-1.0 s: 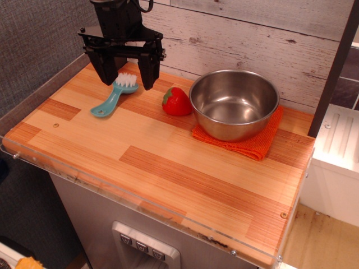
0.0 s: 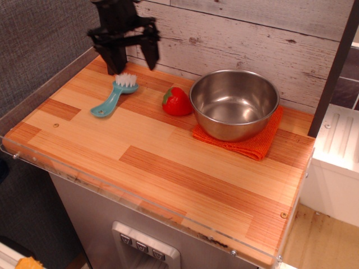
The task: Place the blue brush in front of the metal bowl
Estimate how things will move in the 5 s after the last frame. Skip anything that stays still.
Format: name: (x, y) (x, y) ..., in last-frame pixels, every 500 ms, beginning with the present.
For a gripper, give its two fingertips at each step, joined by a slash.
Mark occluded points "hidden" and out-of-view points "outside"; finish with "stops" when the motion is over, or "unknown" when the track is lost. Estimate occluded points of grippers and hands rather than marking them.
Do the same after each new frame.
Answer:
blue brush with white bristles: (116, 95) (116, 95) (116, 95) (113, 93) (109, 90) (119, 99) (161, 128) (180, 165) (182, 178) stops
black robot gripper: (118, 72)/(152, 69) (99, 82)/(129, 85) (98, 98)/(125, 103) (100, 95)/(120, 100) (101, 95)/(113, 99) (107, 106)/(122, 108) (145, 136)/(162, 139) (168, 172)/(187, 179) (168, 182)/(191, 191) (136, 140)/(173, 151) (97, 86)/(128, 90)

